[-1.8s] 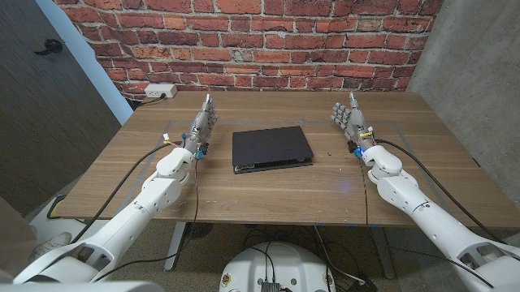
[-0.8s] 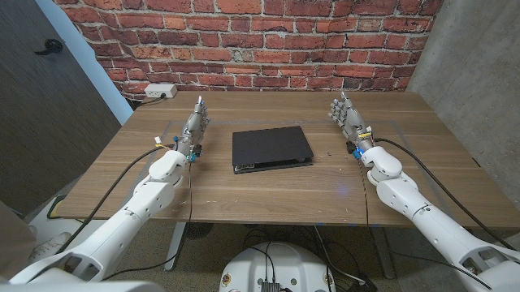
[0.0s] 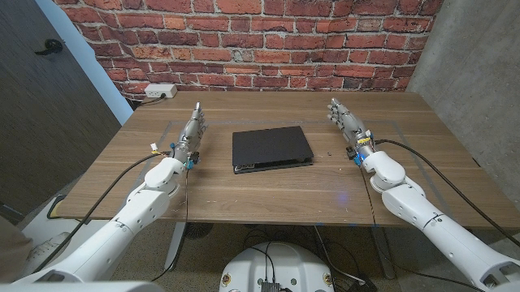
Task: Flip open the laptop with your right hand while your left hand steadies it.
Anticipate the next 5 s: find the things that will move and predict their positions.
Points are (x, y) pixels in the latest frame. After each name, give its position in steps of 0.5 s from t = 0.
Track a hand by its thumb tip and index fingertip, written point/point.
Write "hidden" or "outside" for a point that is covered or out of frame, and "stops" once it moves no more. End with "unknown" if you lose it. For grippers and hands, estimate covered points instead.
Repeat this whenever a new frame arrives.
left hand: (198, 103)/(201, 109) (191, 105)/(195, 109) (192, 105)/(196, 109) (198, 105)/(201, 110) (202, 106)/(205, 110) (204, 106)/(207, 111) (206, 106)/(210, 111) (207, 106)/(212, 111) (209, 106)/(214, 111) stops
right hand: (333, 99)/(331, 103) (322, 108)/(327, 105) (313, 116)/(323, 106) (306, 124)/(317, 107) (299, 131)/(309, 109) (293, 138)/(301, 112) (286, 146)/(293, 116) (284, 151)/(286, 120) (285, 155)/(283, 125) (285, 159)/(280, 132) (284, 162)/(278, 137)

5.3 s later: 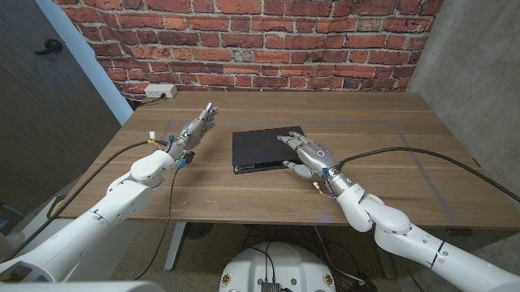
left hand: (210, 104)/(216, 109) (207, 107)/(214, 112) (206, 116)/(212, 120) (205, 128)/(210, 130) (204, 136)/(208, 136) (203, 142)/(206, 142) (202, 144)/(206, 147) stops
right hand: (284, 162)/(277, 137) (284, 162)/(278, 137) (283, 164)/(278, 138) (283, 165)/(276, 140) (283, 166)/(275, 143) stops

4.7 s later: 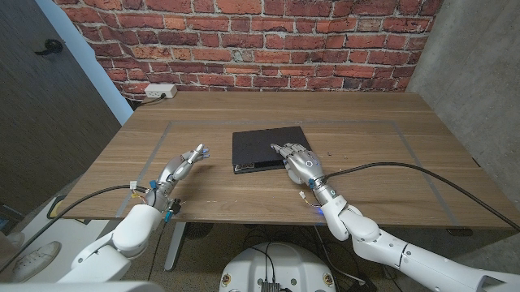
left hand: (201, 145)/(208, 150) (202, 144)/(208, 151) (213, 151)/(215, 153) (224, 158)/(223, 156) (233, 164)/(230, 159) (237, 166)/(237, 162) (241, 168)/(245, 165) (244, 170)/(247, 165) (247, 171)/(249, 165) (250, 173)/(250, 165) (252, 173)/(251, 167)
right hand: (284, 161)/(271, 145) (285, 157)/(273, 143) (287, 156)/(275, 141) (289, 154)/(278, 139) (290, 153)/(280, 138) stops

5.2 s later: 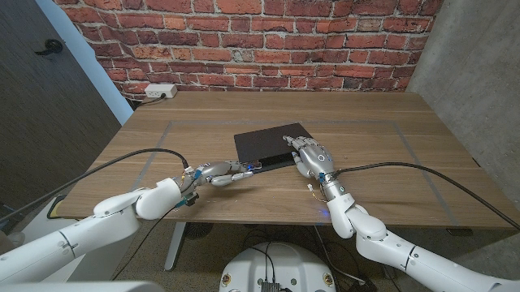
right hand: (293, 152)/(284, 137) (293, 152)/(284, 137) (294, 149)/(284, 135) (291, 153)/(281, 136) (289, 157)/(278, 138) (286, 158)/(276, 138) (286, 155)/(275, 137) (285, 153)/(273, 136) (285, 148)/(275, 132) (286, 141)/(278, 127) (286, 135)/(277, 122)

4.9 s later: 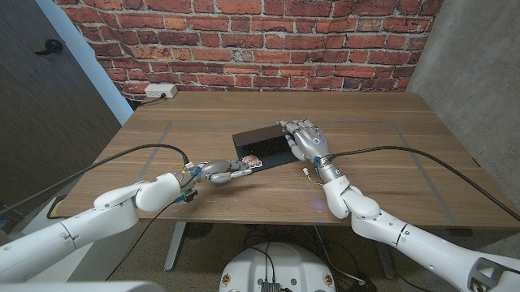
black laptop: (272, 147) (271, 146) (271, 145) (270, 142) (268, 138) (266, 135) (264, 132) (263, 130) (262, 128) stops
right hand: (287, 135)/(277, 122) (285, 132)/(275, 120) (285, 126)/(274, 114) (282, 118)/(270, 107) (277, 109)/(263, 99) (274, 102)/(260, 92) (269, 96)/(255, 87) (265, 92)/(251, 84) (262, 88)/(248, 80) (260, 86)/(245, 76) (256, 83)/(242, 73)

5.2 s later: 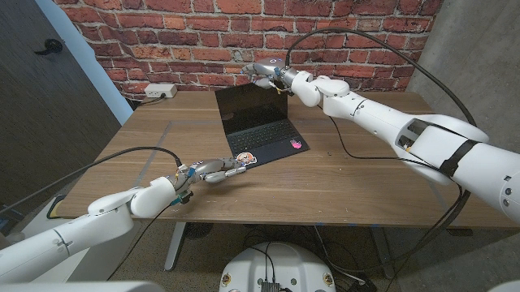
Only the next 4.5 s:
right hand: (254, 82)/(240, 71) (254, 83)/(240, 71) (253, 83)/(240, 70) (252, 84)/(241, 70) (251, 85)/(242, 69) (250, 87)/(244, 69) (258, 88)/(251, 71) (259, 89)/(254, 70) (250, 87)/(248, 65) (248, 84)/(248, 63)

